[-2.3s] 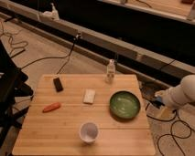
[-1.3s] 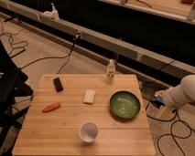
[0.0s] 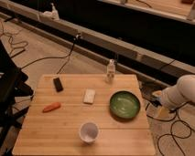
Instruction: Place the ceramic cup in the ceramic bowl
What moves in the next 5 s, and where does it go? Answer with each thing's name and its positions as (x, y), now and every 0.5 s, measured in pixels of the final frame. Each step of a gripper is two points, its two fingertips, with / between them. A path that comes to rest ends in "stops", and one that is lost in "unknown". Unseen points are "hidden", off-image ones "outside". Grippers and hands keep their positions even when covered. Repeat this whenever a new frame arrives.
robot's right gripper: (155, 118)/(153, 96) (147, 119)/(144, 96) (136, 119)/(131, 97) (123, 122)/(117, 99) (114, 123)/(108, 100) (118, 123)/(112, 100) (116, 119)/(111, 96) (104, 118)/(99, 95) (97, 128)/(90, 105) (94, 130)/(87, 108) (93, 127)/(87, 105)

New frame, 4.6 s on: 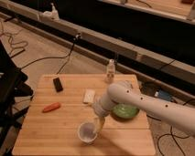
white cup: (87, 133) (87, 133) (87, 133) (87, 133) (89, 132) (91, 130) (92, 128) (99, 118) (112, 102) (123, 97) (128, 99)
robot's right gripper: (93, 130)/(86, 108) (94, 126)/(87, 104) (93, 125)/(86, 102) (89, 131)/(81, 107) (91, 131)/(85, 109) (92, 127)/(89, 115) (90, 120)/(90, 118) (97, 109)/(97, 107) (111, 92)/(111, 91) (124, 89)/(124, 88) (129, 92)/(129, 91)

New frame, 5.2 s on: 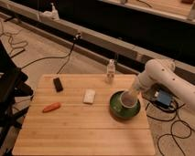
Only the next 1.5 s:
white cup: (128, 100) (128, 104) stops
robot's right gripper: (129, 96)/(130, 92) (128, 105)/(129, 91) (127, 104)/(128, 89) (126, 96)/(127, 79)

